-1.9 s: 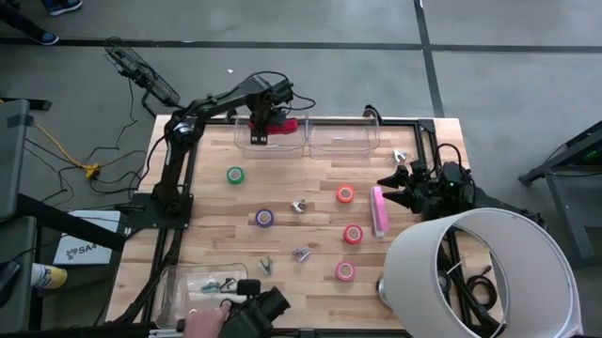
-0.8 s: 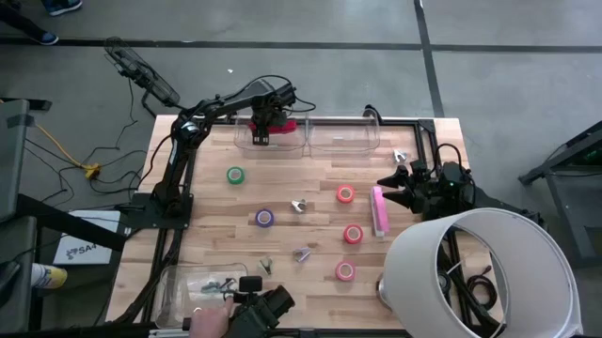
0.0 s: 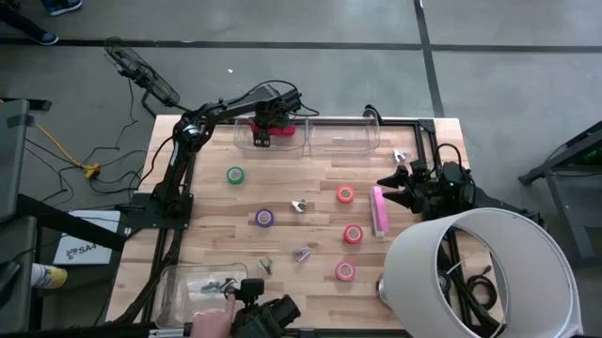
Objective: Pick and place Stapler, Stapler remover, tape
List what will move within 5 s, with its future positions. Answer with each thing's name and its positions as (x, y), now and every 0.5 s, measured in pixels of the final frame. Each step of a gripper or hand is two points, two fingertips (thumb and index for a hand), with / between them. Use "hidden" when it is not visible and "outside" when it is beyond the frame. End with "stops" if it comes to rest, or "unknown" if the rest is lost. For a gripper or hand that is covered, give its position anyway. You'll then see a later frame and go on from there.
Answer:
hand on the left: (232, 295)/(214, 311) (235, 302)/(214, 320) (237, 303)/(216, 326) (236, 306)/(218, 333) (230, 314)/(215, 336) outside outside outside outside outside outside
robot's left gripper: (258, 119)/(257, 134) (259, 120)/(258, 133) (260, 120)/(259, 136) (260, 121)/(260, 142) (273, 101)/(279, 123) (256, 100)/(268, 120) (238, 131)/(253, 147) (237, 167)/(250, 182) (237, 174)/(251, 188) (235, 177)/(249, 192) (238, 180)/(245, 189)

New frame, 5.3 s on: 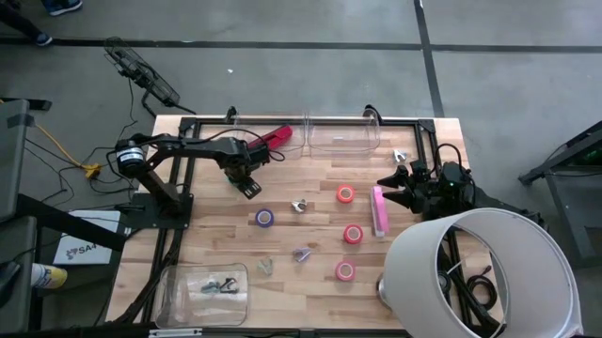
green tape roll: (235, 175) (235, 175) (246, 172) (256, 170) (266, 165) (275, 159) (283, 152) (289, 150) stops
robot's left gripper: (239, 182)/(244, 187) (241, 185)/(242, 186) (241, 186)/(242, 188) (252, 180)/(252, 181) (270, 169)/(270, 170) (279, 163)/(279, 164) (284, 158)/(285, 159) (288, 156)/(288, 158) stops
robot's right gripper: (382, 195)/(377, 183) (382, 195)/(377, 183) (382, 195)/(377, 183) (382, 195)/(377, 183) (382, 194)/(377, 182) (381, 187)/(378, 176) (384, 180)/(380, 167) (375, 174)/(372, 160) (353, 157)/(353, 143) (335, 149)/(337, 137) (304, 149)/(308, 135)

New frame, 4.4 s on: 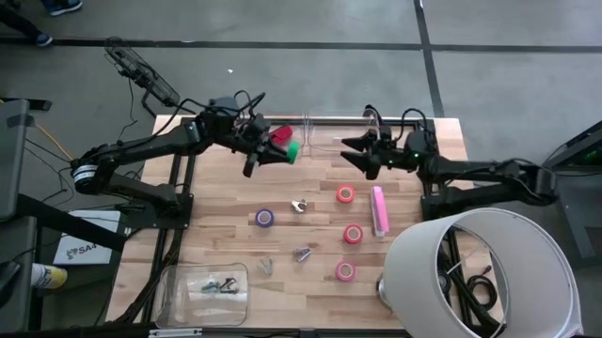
green tape roll: (293, 152) (293, 152) (293, 151) (293, 151) (293, 150) (293, 149) (294, 146) (306, 138) (317, 129) (322, 126) (325, 125)
robot's left gripper: (290, 158)/(290, 160) (291, 157)/(290, 159) (291, 157)/(290, 159) (291, 157)/(290, 159) (291, 157)/(290, 158) (291, 155)/(291, 157) (291, 142)/(292, 151) (279, 130)/(287, 144) (257, 123)/(269, 137) (243, 122)/(253, 138) (234, 125)/(244, 141)
robot's right gripper: (339, 152)/(340, 140) (309, 149)/(312, 134) (295, 148)/(299, 134) (292, 148)/(295, 135) (293, 145)/(293, 143) (293, 145)/(293, 144) (294, 146)/(294, 145) (300, 151)/(300, 150) (321, 131)/(322, 131) (331, 131)/(332, 131) (331, 123)/(332, 124)

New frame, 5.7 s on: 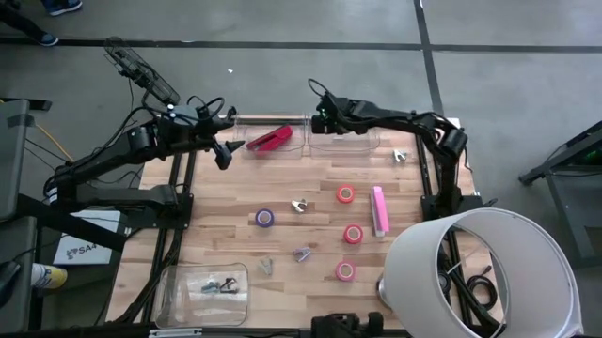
robot's left gripper: (234, 125)/(244, 141) (234, 125)/(244, 142) (234, 125)/(244, 142) (234, 125)/(244, 142) (234, 125)/(244, 141) (234, 122)/(244, 138) (233, 125)/(240, 145) (230, 131)/(234, 153) (227, 133)/(229, 156) stops
robot's right gripper: (333, 127)/(334, 127) (338, 136)/(339, 136) (332, 139)/(338, 139) (331, 136)/(338, 135) (322, 128)/(328, 127) (306, 108)/(312, 106) (334, 104)/(342, 102) (361, 129)/(370, 128) (384, 162)/(394, 161) (392, 170)/(407, 165) (392, 170)/(407, 166)

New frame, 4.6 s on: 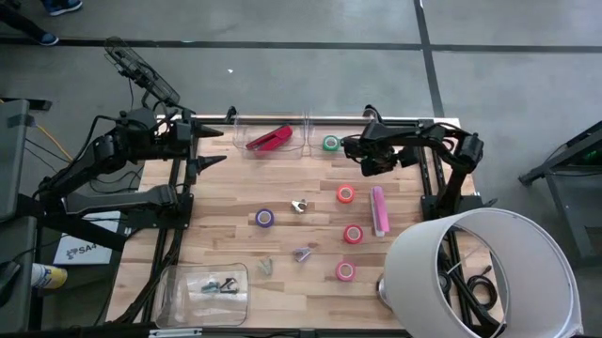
robot's right gripper: (391, 170)/(406, 166) (394, 168)/(409, 165) (397, 160)/(413, 161) (396, 156)/(411, 158) (395, 143)/(406, 152) (398, 147)/(407, 158) (398, 150)/(405, 162) (396, 149)/(403, 160) (396, 148)/(403, 157) (397, 141)/(407, 147) (396, 139)/(408, 140)

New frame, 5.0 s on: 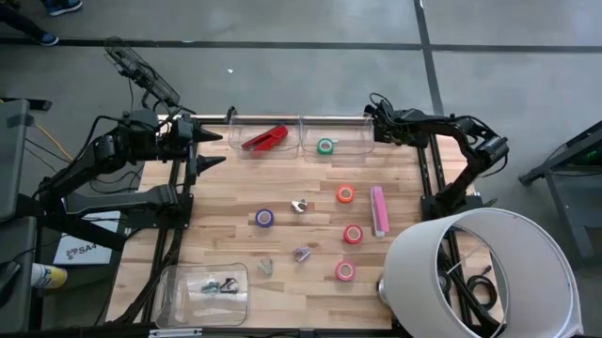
robot's right gripper: (396, 139)/(408, 140) (395, 136)/(406, 135) (394, 138)/(404, 138) (397, 138)/(401, 139) (399, 142)/(399, 142) (400, 141)/(400, 141) (394, 137)/(400, 139) (387, 132)/(396, 138) (385, 130)/(394, 136) stops

